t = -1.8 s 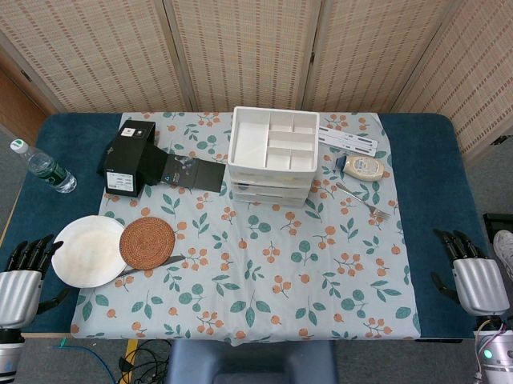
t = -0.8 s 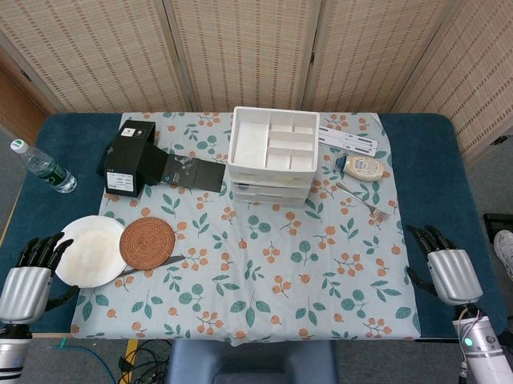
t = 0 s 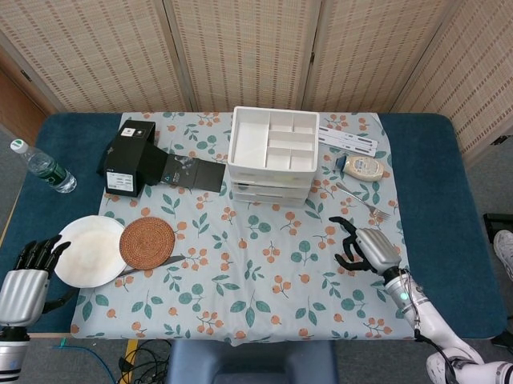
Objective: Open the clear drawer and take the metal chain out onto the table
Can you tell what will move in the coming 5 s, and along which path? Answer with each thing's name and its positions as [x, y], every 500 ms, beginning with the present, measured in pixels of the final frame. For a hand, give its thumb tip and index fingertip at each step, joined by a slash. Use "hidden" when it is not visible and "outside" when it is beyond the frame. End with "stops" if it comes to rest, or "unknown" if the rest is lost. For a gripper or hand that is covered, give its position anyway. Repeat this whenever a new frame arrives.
clear plastic drawer: [271, 176] [271, 176] [271, 176] [271, 176] [271, 176] [271, 176] [270, 177] [267, 180] [266, 186] [265, 192] [265, 195]
yellow and red packet: hidden hidden hidden hidden hidden hidden hidden hidden [280, 187] [278, 194] [278, 198]
right robot hand: [336, 255]/[329, 218] [303, 235]/[299, 199] [273, 218]/[270, 186] [264, 213]/[261, 184] [262, 210]/[258, 182] [263, 209]/[261, 181] [259, 208]/[256, 181] [258, 211]/[253, 186] [258, 219]/[251, 194] [260, 229]/[252, 203] [265, 236]/[256, 208]

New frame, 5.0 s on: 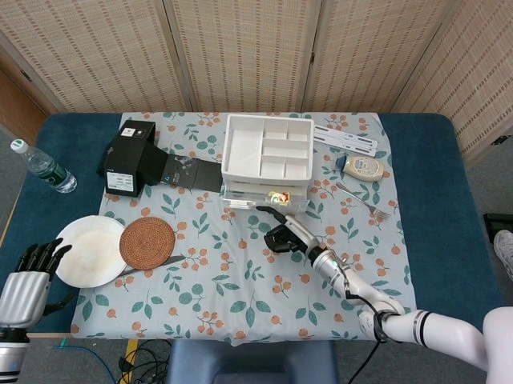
clear plastic drawer: [265, 195] [265, 195] [265, 195] [264, 197] [262, 201] [261, 207] stops
metal chain: hidden [247, 184] [247, 184] [245, 187] [236, 198] [236, 212] [238, 214] stops
yellow and red packet: [278, 198] [278, 198] [278, 198] [277, 200] [276, 210] [277, 221] stops
left robot hand: [75, 294]/[71, 246] [78, 292]/[74, 245] [79, 291]/[76, 245] [79, 291]/[77, 245] [78, 292]/[76, 245] [78, 293]/[75, 246] [78, 293]/[75, 246] [77, 293]/[74, 246] [72, 295]/[67, 247] [67, 296]/[61, 248] [65, 295]/[58, 247]
right robot hand: [265, 236]/[256, 208] [273, 252]/[263, 218] [283, 235]/[272, 201] [287, 226]/[275, 198] [283, 234]/[269, 214] [283, 247]/[269, 227] [286, 252]/[269, 224] [284, 240]/[266, 203] [270, 220]/[255, 201] [259, 215]/[240, 206] [250, 219]/[229, 208]

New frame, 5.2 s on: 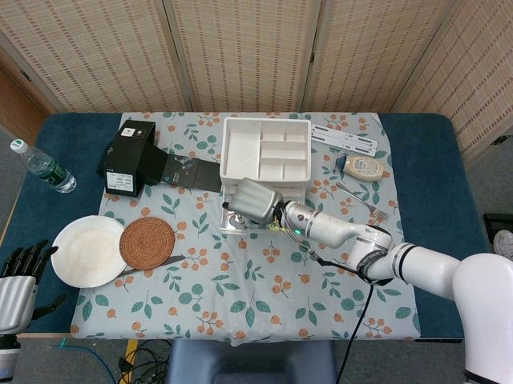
right robot hand: [247, 221]/[226, 208] [246, 221]/[227, 211] [247, 221]/[229, 212] [252, 220]/[234, 211] [246, 220]/[229, 210] [244, 220]/[228, 209] [243, 219]/[229, 210] [243, 218]/[232, 211] [244, 218]/[234, 211] [244, 217]/[234, 210] [248, 214]/[237, 207]

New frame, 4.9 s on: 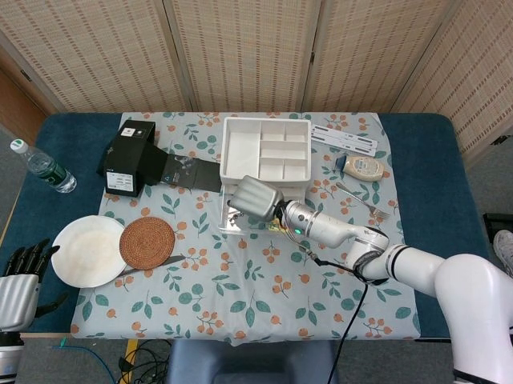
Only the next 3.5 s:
metal chain: [242, 214] [262, 214] [289, 228] [308, 252] [300, 261] [293, 264] stops
left robot hand: [67, 294]/[59, 246] [70, 291]/[63, 243] [74, 289]/[68, 242] [78, 288]/[73, 242] [80, 288]/[74, 242] [81, 289]/[76, 242] [80, 288]/[76, 241] [83, 285]/[79, 238]
right robot hand: [243, 214]/[232, 207] [266, 215]/[255, 207] [295, 228]/[285, 220] [314, 253]/[306, 245] [306, 262]/[299, 254] [297, 266]/[285, 253] [317, 262]/[298, 242] [383, 250]/[372, 230]

